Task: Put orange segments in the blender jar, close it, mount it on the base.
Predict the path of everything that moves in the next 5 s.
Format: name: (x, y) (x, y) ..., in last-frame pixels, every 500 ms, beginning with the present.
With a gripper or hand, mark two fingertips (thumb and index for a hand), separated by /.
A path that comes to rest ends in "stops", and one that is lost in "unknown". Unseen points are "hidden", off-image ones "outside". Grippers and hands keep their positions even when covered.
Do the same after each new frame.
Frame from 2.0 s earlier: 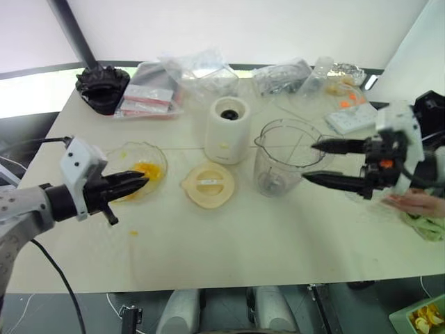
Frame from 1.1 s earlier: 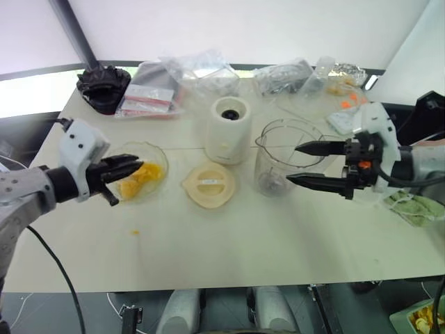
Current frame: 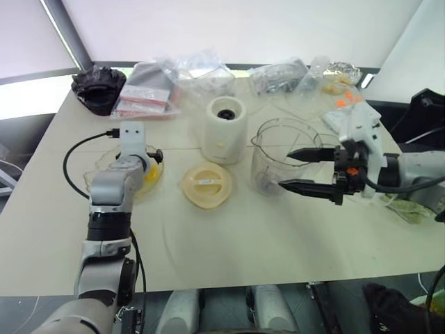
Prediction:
orange segments: (147, 171) (147, 171) (147, 171) (147, 171) (146, 169) (145, 166) (143, 126) (140, 77) (159, 24) (232, 79) (306, 133)
left gripper: (136, 157)/(142, 159) (122, 153)/(129, 154) (128, 166)/(142, 166) (128, 169)/(152, 168) (132, 169)/(151, 168) (140, 168)/(146, 168) (141, 127)/(147, 127) (143, 76)/(148, 77) (163, 19)/(169, 19) (237, 77)/(242, 80) (311, 136)/(314, 140)
right gripper: (278, 184)/(286, 155) (275, 183)/(285, 157) (275, 182)/(286, 154) (275, 179)/(287, 151) (275, 176)/(287, 149) (275, 174)/(289, 147) (276, 175)/(289, 148) (277, 175)/(290, 149) (280, 175)/(296, 148) (301, 183)/(324, 159) (322, 192)/(353, 171)

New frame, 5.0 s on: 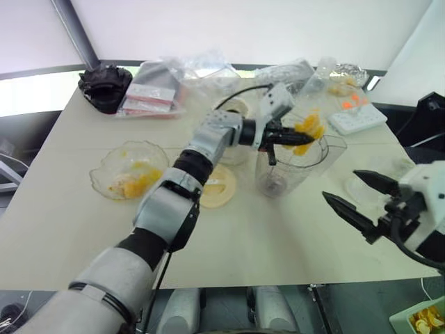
orange segments: (306, 133) (286, 166) (278, 179) stops
left gripper: (311, 136)/(314, 140) (305, 120)/(316, 141) (279, 77)/(298, 100) (208, 131)/(229, 148) (209, 198)/(229, 221) (220, 197)/(242, 220) (218, 195)/(240, 217) (216, 193)/(240, 215) stops
right gripper: (322, 192)/(353, 171) (328, 194)/(360, 175) (329, 200)/(361, 184) (357, 195)/(391, 189) (377, 200)/(407, 200) (394, 202)/(417, 198) (397, 203)/(419, 195) (399, 197)/(421, 188) (400, 189)/(422, 181) (401, 187)/(420, 179) (408, 187)/(416, 182)

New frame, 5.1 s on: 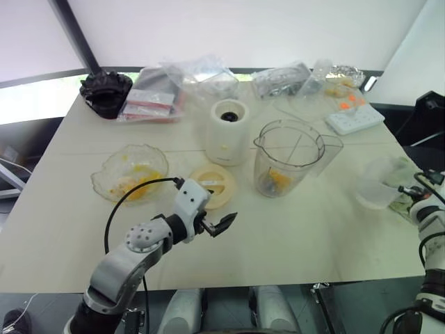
translucent measuring cup: (385, 183) (381, 181) (374, 176) (378, 140) (371, 103) (352, 90) (338, 99) (333, 105) (333, 107) stops
left gripper: (213, 191)/(237, 212) (215, 186)/(238, 208) (215, 181)/(237, 203) (215, 177)/(237, 199) (216, 174)/(238, 196) (217, 171)/(239, 194) (219, 170)/(240, 192) stops
right gripper: (409, 187)/(416, 183) (406, 186)/(413, 182) (400, 182)/(406, 178) (409, 145)/(415, 143) (407, 97)/(413, 95) (387, 74)/(392, 70) (365, 78)/(370, 73) (353, 79)/(359, 74) (351, 79)/(357, 74) (351, 79)/(357, 74) (355, 79)/(360, 74)

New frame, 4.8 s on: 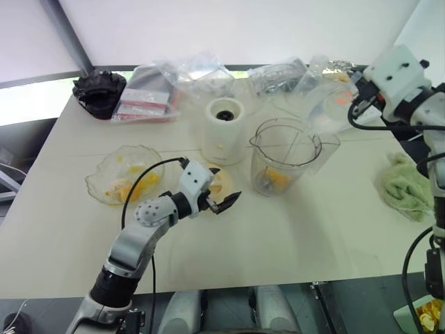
translucent measuring cup: (334, 108) (339, 105) (353, 97) (377, 124) (364, 155) (366, 160) stops
left gripper: (220, 169)/(242, 191) (220, 169)/(242, 191) (220, 169)/(242, 192) (219, 172)/(241, 194) (218, 172)/(241, 194) (218, 172)/(240, 194) (218, 172)/(240, 194) (218, 170)/(240, 193) (204, 166)/(218, 193) (189, 161)/(198, 189) (192, 162)/(198, 188)
right gripper: (351, 78)/(357, 73) (361, 80)/(366, 75) (382, 76)/(387, 72) (406, 122)/(412, 118) (391, 156)/(397, 152) (389, 162)/(399, 157) (388, 168)/(407, 162) (379, 180)/(403, 176) (342, 180)/(366, 174) (318, 177)/(342, 167) (311, 181)/(335, 171)

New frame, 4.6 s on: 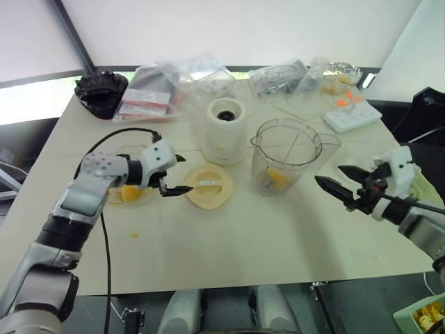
orange segments: (278, 179) (278, 179) (278, 179) (278, 179) (278, 179) (278, 179) (278, 179) (278, 179) (276, 179) (271, 179) (242, 189)
clear blender jar: (288, 159) (288, 159) (288, 159) (288, 159) (288, 159) (288, 159) (288, 159) (288, 159) (286, 157) (279, 157) (245, 168)
beige blender lid: (209, 185) (209, 185) (209, 185) (209, 185) (208, 184) (209, 177) (216, 163) (216, 157) (216, 154) (207, 140) (217, 90)
left gripper: (186, 160)/(194, 188) (194, 163)/(199, 188) (202, 165)/(205, 187) (209, 171)/(211, 191) (211, 175)/(213, 189) (211, 170)/(214, 177) (215, 155)/(219, 164) (214, 149)/(219, 158) (215, 146)/(220, 155) (206, 130)/(212, 141) (216, 77)/(224, 92)
right gripper: (314, 176)/(338, 166) (310, 183)/(334, 172) (306, 189)/(330, 178) (307, 192)/(333, 181) (316, 188)/(344, 179) (324, 179)/(354, 173) (323, 168)/(353, 164) (316, 161)/(343, 157) (307, 152)/(332, 149) (299, 150)/(313, 148) (267, 158)/(280, 155)

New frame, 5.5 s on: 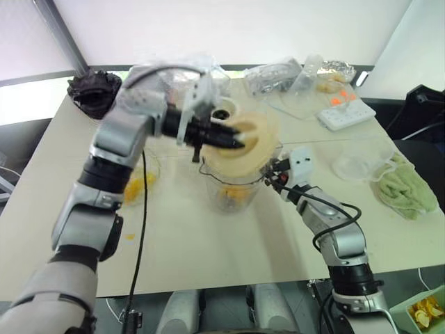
orange segments: (235, 192) (237, 193) (241, 193) (242, 192) (243, 187) (242, 184) (254, 170) (263, 87) (220, 89) (220, 98) (220, 104)
clear blender jar: (236, 172) (237, 173) (242, 173) (242, 170) (237, 166) (237, 162) (255, 145) (267, 50) (219, 53) (218, 66) (218, 72)
beige blender lid: (240, 145) (234, 158) (241, 159) (237, 151) (229, 146) (230, 143) (252, 123) (271, 1) (215, 5) (214, 26) (215, 38)
left gripper: (240, 132)/(245, 145) (238, 148)/(241, 160) (245, 148)/(247, 160) (237, 138)/(243, 150) (220, 123)/(232, 138) (196, 86)/(213, 94) (137, 95)/(158, 99) (164, 169)/(183, 176) (166, 162)/(186, 169) (170, 160)/(190, 167) (170, 159)/(191, 167)
right gripper: (261, 164)/(270, 160) (263, 164)/(272, 159) (266, 166)/(275, 162) (267, 159)/(278, 155) (263, 152)/(274, 148) (264, 148)/(276, 144) (285, 137)/(298, 134) (310, 37)/(325, 31) (253, 44)/(263, 37) (251, 57)/(260, 51) (246, 70)/(256, 65)
human hand: outside outside outside outside outside outside outside outside outside (428, 113)/(429, 122) (408, 104)/(409, 110)

